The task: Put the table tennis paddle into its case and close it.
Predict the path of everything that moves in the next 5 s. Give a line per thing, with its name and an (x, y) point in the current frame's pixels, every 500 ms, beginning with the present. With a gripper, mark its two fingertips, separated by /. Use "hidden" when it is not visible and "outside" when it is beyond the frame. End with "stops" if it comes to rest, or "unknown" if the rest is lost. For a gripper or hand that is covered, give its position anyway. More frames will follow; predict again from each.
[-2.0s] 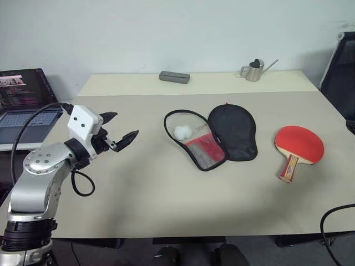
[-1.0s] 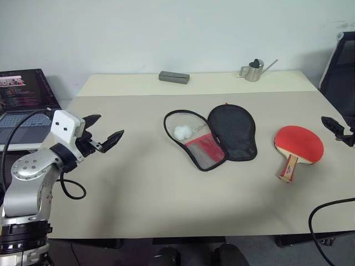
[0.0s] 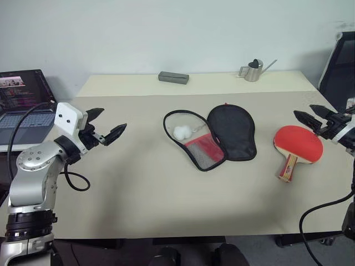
red table tennis paddle: (297, 149) (297, 149) (297, 149) (297, 149) (297, 149) (297, 149) (297, 149) (297, 149) (295, 148) (292, 146) (287, 143)
left gripper: (104, 109)/(127, 124) (102, 110)/(124, 123) (106, 111)/(128, 124) (109, 112)/(130, 126) (117, 112)/(136, 126) (130, 112)/(148, 128) (145, 111)/(159, 129) (149, 114)/(163, 131) (164, 114)/(175, 135) (168, 114)/(177, 135) (164, 113)/(174, 134)
right gripper: (293, 111)/(310, 105) (262, 118)/(276, 110) (240, 128)/(256, 122) (238, 133)/(253, 127) (243, 132)/(259, 127) (256, 136)/(276, 132) (271, 149)/(292, 147) (277, 158)/(298, 156) (270, 162)/(291, 160) (280, 162)/(291, 162) (280, 160)/(289, 160)

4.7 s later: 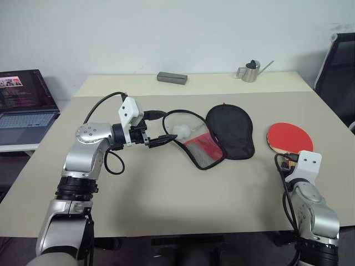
red table tennis paddle: (290, 145) (285, 141) (280, 138) (277, 136) (277, 138) (273, 138) (272, 137) (266, 132) (243, 124) (221, 116) (221, 121)
red and black paddle case: (211, 136) (210, 136) (208, 135) (206, 135) (206, 135) (206, 135) (206, 135) (206, 135) stops
left gripper: (168, 114)/(177, 135) (162, 112)/(172, 133) (155, 111)/(166, 132) (151, 110)/(163, 131) (154, 109)/(165, 132) (154, 109)/(164, 131) (153, 109)/(162, 131) (149, 107)/(160, 130) (145, 106)/(157, 128) (140, 105)/(153, 126) (140, 105)/(153, 127)
right gripper: (282, 162)/(291, 162) (279, 158)/(288, 158) (276, 154)/(285, 154) (272, 151)/(283, 151) (264, 155)/(285, 153) (267, 154)/(284, 152) (271, 153)/(282, 151) (264, 148)/(275, 147) (243, 141)/(253, 140) (222, 134)/(231, 132) (223, 139)/(231, 137)

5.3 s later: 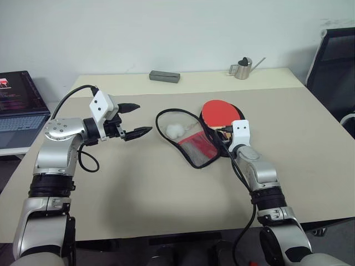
red table tennis paddle: (221, 120) (221, 122) (221, 124) (222, 124) (225, 124) stops
red and black paddle case: (204, 134) (204, 134) (204, 134) (204, 134) (207, 134) (208, 134) (210, 134) (224, 127) (229, 129) stops
left gripper: (140, 106)/(153, 127) (141, 105)/(153, 127) (140, 107)/(153, 129) (138, 120)/(150, 138) (149, 130)/(160, 147) (163, 130)/(174, 145) (173, 129)/(183, 143) (199, 115)/(209, 126) (220, 116)/(230, 129) (188, 115)/(198, 131) (164, 114)/(176, 132)
right gripper: (222, 139)/(231, 137) (222, 139)/(232, 137) (217, 130)/(237, 127) (221, 121)/(240, 112) (235, 120)/(252, 108) (239, 120)/(257, 109) (242, 120)/(263, 110) (244, 125)/(265, 115) (253, 128)/(277, 120) (244, 127)/(263, 120) (239, 123)/(255, 119)

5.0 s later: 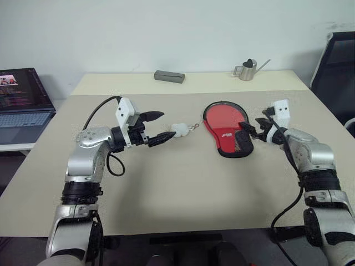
red table tennis paddle: (227, 125) (225, 124) (221, 124) (217, 124) (217, 124) (219, 125) (219, 133) (221, 152) (223, 171) (223, 173) (224, 175)
red and black paddle case: (227, 129) (226, 129) (221, 128) (217, 128) (218, 127) (220, 129) (221, 138) (223, 158) (226, 179) (226, 181) (227, 184)
white fluffy zipper charm: (179, 130) (178, 130) (174, 131) (171, 131) (171, 131) (172, 131) (175, 131) (180, 133) (186, 135) stops
left gripper: (164, 114)/(176, 132) (161, 112)/(172, 132) (161, 112)/(173, 132) (161, 112)/(172, 132) (159, 112)/(170, 132) (156, 147)/(162, 170) (160, 161)/(163, 185) (162, 172)/(162, 198) (167, 179)/(164, 207) (167, 180)/(164, 208) (166, 181)/(163, 209)
right gripper: (239, 123)/(255, 119) (235, 133)/(251, 130) (229, 134)/(242, 128) (225, 133)/(235, 128) (225, 134)/(229, 131) (227, 135)/(230, 133) (227, 147)/(229, 144) (230, 168)/(232, 165) (234, 191)/(236, 187) (234, 194)/(236, 189) (234, 197)/(237, 192)

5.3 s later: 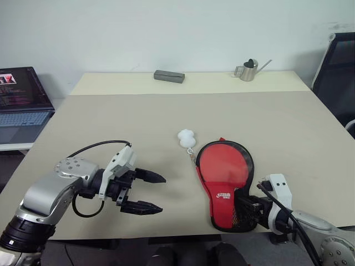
left gripper: (166, 181)/(163, 210) (162, 173)/(163, 199) (158, 162)/(163, 185) (153, 146)/(164, 166) (158, 135)/(170, 151) (169, 126)/(182, 139) (180, 125)/(192, 138) (185, 131)/(193, 140) (186, 135)/(191, 142) (187, 135)/(192, 142) (191, 132)/(196, 139)
right gripper: (235, 199)/(237, 193) (228, 183)/(236, 172) (220, 162)/(233, 148) (211, 157)/(225, 142) (205, 161)/(219, 148) (202, 162)/(216, 149) (200, 160)/(214, 148) (199, 159)/(214, 148) (201, 160)/(216, 149) (199, 162)/(214, 150) (194, 163)/(211, 152)

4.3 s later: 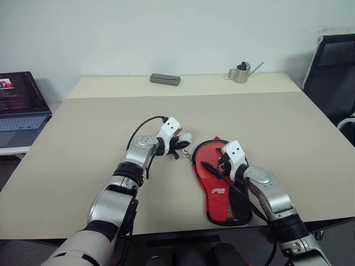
white fluffy zipper charm: (185, 140) (189, 137) (193, 134) (196, 125) (204, 124) (204, 126) (205, 129) (206, 133) stops
left gripper: (185, 136)/(190, 143) (189, 134)/(194, 140) (193, 131)/(198, 137) (195, 123)/(200, 128) (204, 122)/(209, 127) (204, 123)/(209, 129) (205, 124)/(211, 131) (203, 123)/(213, 135) (194, 119)/(208, 134) (167, 115)/(181, 128) (171, 136)/(183, 150)
right gripper: (201, 162)/(216, 149) (196, 162)/(212, 151) (191, 163)/(209, 154) (192, 168)/(209, 158) (190, 171)/(209, 161) (191, 172)/(209, 162) (193, 170)/(210, 161) (194, 169)/(212, 159) (195, 167)/(214, 158) (203, 164)/(222, 156) (210, 161)/(230, 154)

